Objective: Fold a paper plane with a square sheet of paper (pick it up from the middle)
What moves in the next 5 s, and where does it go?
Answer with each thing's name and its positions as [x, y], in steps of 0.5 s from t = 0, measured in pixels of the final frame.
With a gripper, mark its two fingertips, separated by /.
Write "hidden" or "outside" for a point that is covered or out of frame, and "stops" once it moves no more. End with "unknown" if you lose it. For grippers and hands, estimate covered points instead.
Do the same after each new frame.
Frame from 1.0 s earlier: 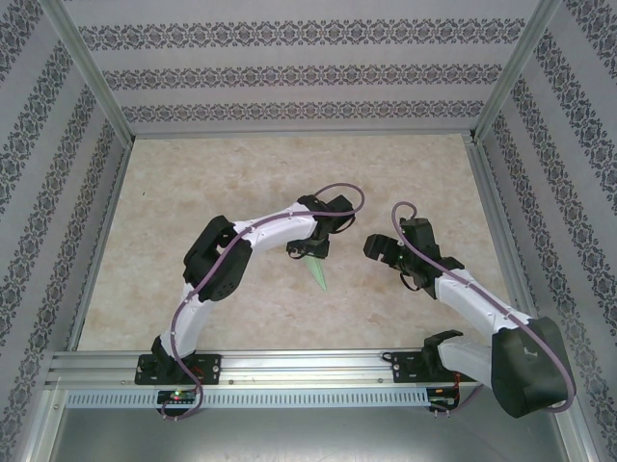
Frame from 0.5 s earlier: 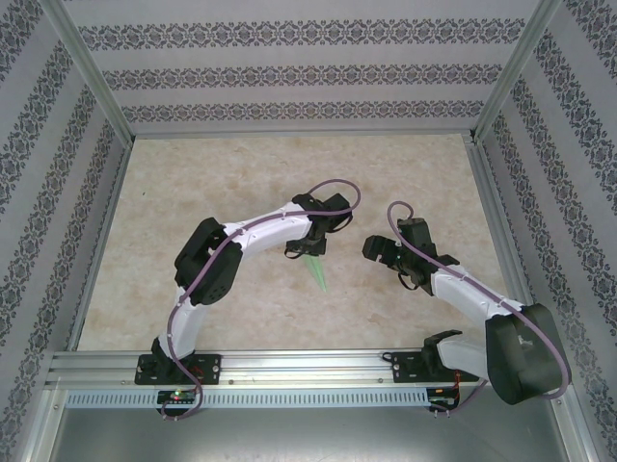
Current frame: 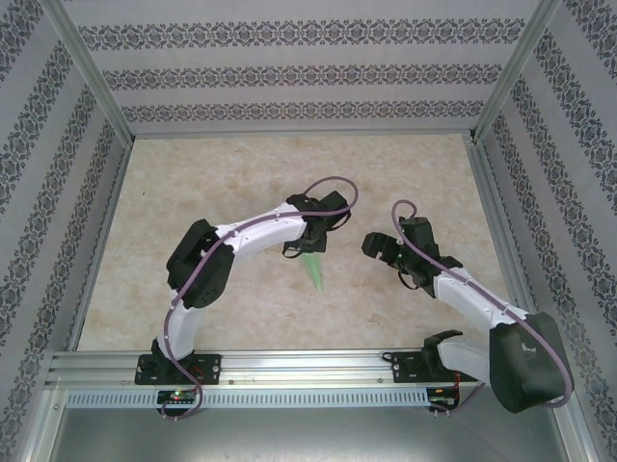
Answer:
green folded paper plane: [310, 258] [338, 229] [331, 242] [324, 246] [324, 246] [324, 246] [323, 247] [323, 247] [329, 251] [334, 254] [335, 255]
robot's left gripper: [301, 246]/[302, 246] [326, 220]/[326, 220] [319, 234]/[319, 234] [309, 241]/[309, 241] [309, 241]/[309, 241] [309, 241]/[309, 241] [310, 241]/[311, 241] [311, 241]/[311, 241] [292, 239]/[304, 233] [267, 234]/[289, 225] [263, 236]/[288, 227]
robot's right gripper: [367, 243]/[392, 253] [356, 235]/[376, 246] [342, 245]/[350, 249] [324, 244]/[332, 246] [324, 250]/[337, 253] [318, 254]/[332, 258] [312, 257]/[326, 261] [321, 259]/[327, 261] [332, 260]/[333, 260] [336, 262]/[339, 262] [333, 261]/[338, 261]

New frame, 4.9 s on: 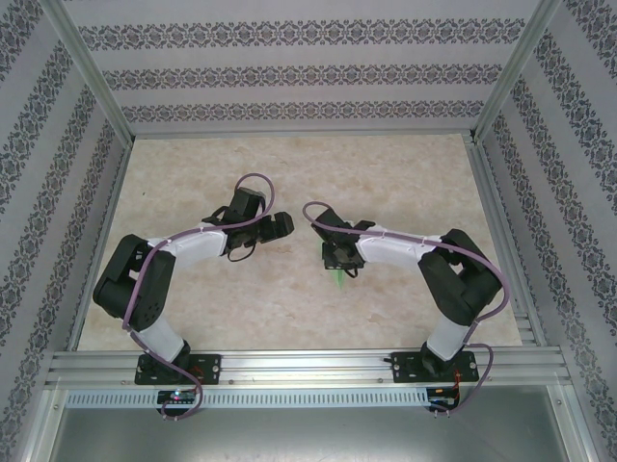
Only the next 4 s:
green folded paper plane: [335, 255] [335, 257] [335, 257] [331, 224] [331, 214] stops
robot's left gripper: [263, 235]/[288, 226] [261, 237]/[288, 227] [258, 239]/[286, 230] [249, 238]/[277, 227] [247, 240]/[275, 229] [227, 226]/[258, 215] [162, 216]/[197, 203] [157, 226]/[192, 218] [183, 216]/[216, 217]
robot's right gripper: [335, 261]/[339, 261] [333, 264]/[338, 264] [334, 262]/[336, 262] [329, 228]/[331, 228] [329, 223]/[332, 223] [322, 206]/[344, 209] [407, 189]/[442, 202] [434, 215]/[468, 229] [422, 199]/[456, 208]

